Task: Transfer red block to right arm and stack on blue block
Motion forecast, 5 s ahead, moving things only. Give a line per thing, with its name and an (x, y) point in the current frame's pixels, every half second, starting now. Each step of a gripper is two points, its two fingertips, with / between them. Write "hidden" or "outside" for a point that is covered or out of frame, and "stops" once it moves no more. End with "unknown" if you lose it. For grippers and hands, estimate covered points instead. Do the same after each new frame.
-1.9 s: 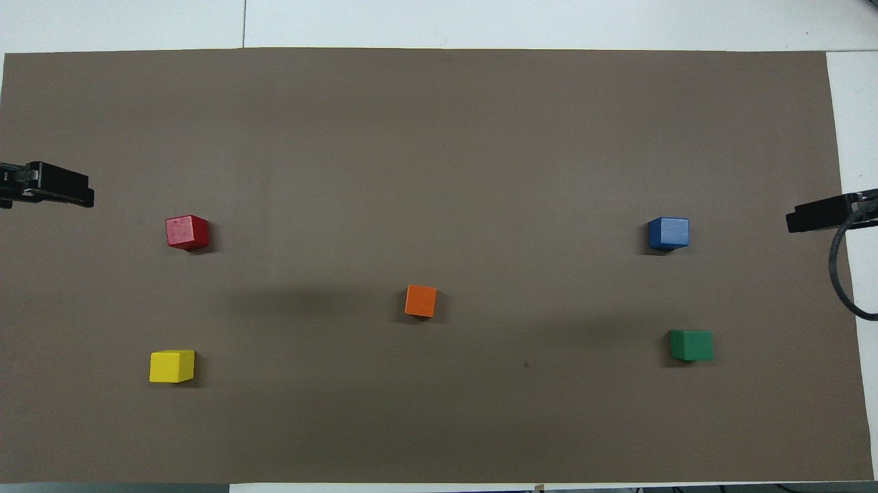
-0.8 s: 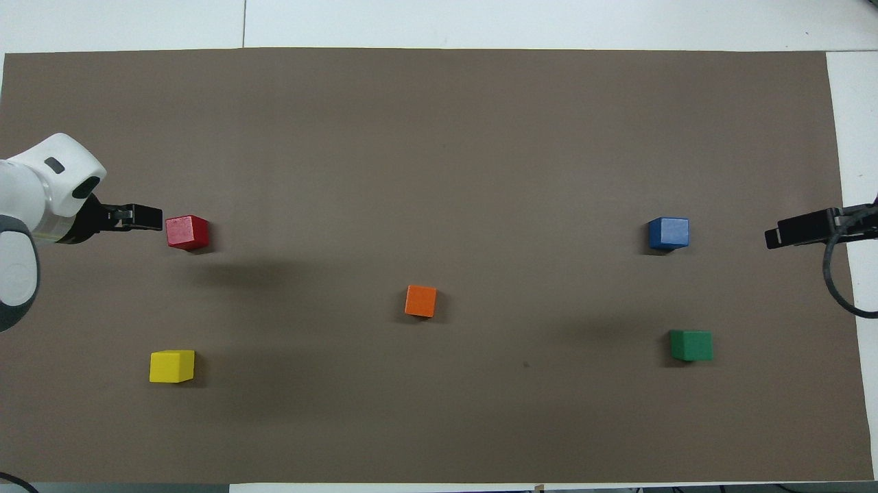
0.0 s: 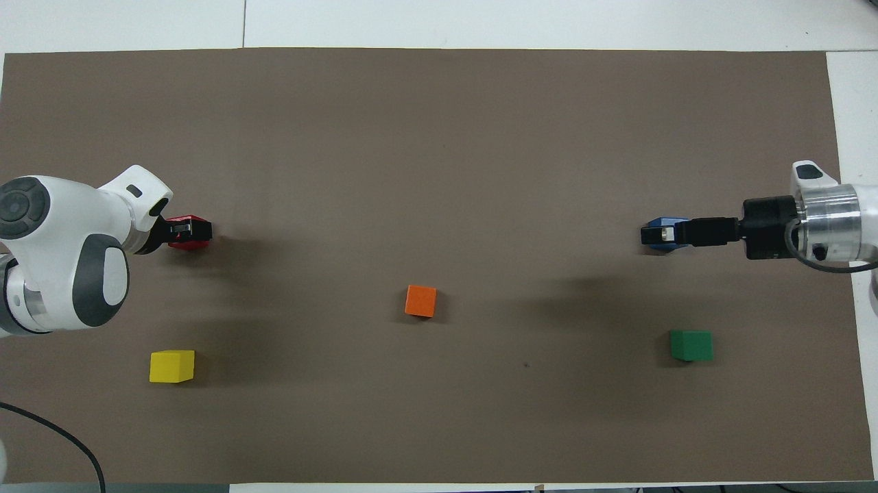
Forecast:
red block: (188, 233) (185, 231) (210, 219) (283, 232) (392, 257) (416, 274) (432, 280) (432, 280) (422, 277) (405, 245) (435, 226)
robot's left gripper: (204, 231)/(155, 236) (201, 232)/(174, 238) (230, 201)/(203, 223) (307, 215)/(291, 255) (404, 235)/(397, 276) (424, 256)/(421, 298) (445, 255)/(444, 298) (441, 255)/(440, 297) (418, 232)/(419, 300) (229, 178)/(226, 251) (115, 204)/(73, 254)
robot's right gripper: (647, 236)/(640, 235) (571, 255)/(588, 261) (492, 249)/(525, 253) (470, 275)/(522, 273) (430, 278)/(489, 270) (417, 275)/(473, 266) (400, 276)/(456, 267) (405, 271)/(438, 267) (402, 270)/(434, 266) (390, 241)/(418, 236) (421, 218)/(432, 207)

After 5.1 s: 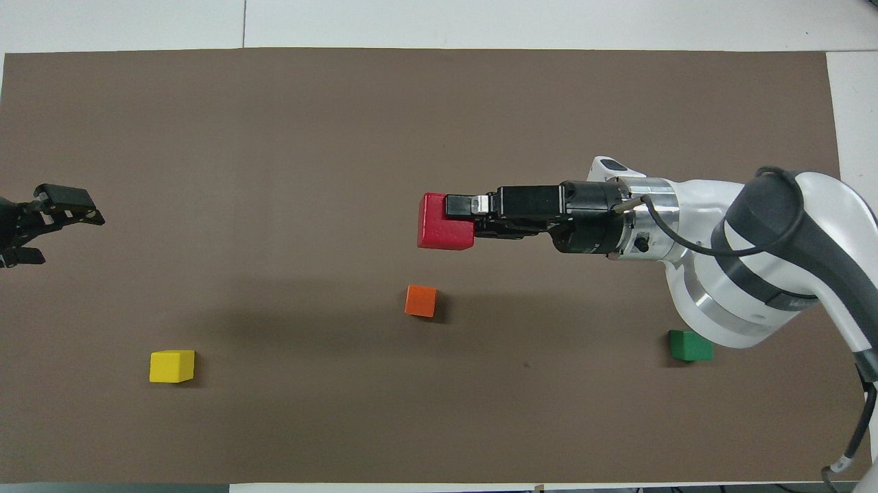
red block: (446, 222) (500, 226) (586, 219) (666, 222) (687, 230) (686, 230) stops
robot's left gripper: (96, 214)/(41, 251) (91, 198)/(20, 216) (101, 194)/(30, 206) (93, 209)/(18, 220) stops
robot's right gripper: (438, 218)/(444, 207) (497, 221)/(488, 216) (597, 207)/(572, 209) (682, 210)/(647, 214) (703, 226)/(669, 226) (701, 224)/(669, 222) (697, 220)/(665, 218) (699, 221)/(668, 219) (709, 222)/(659, 217) (721, 208)/(667, 206) (771, 191)/(707, 195)

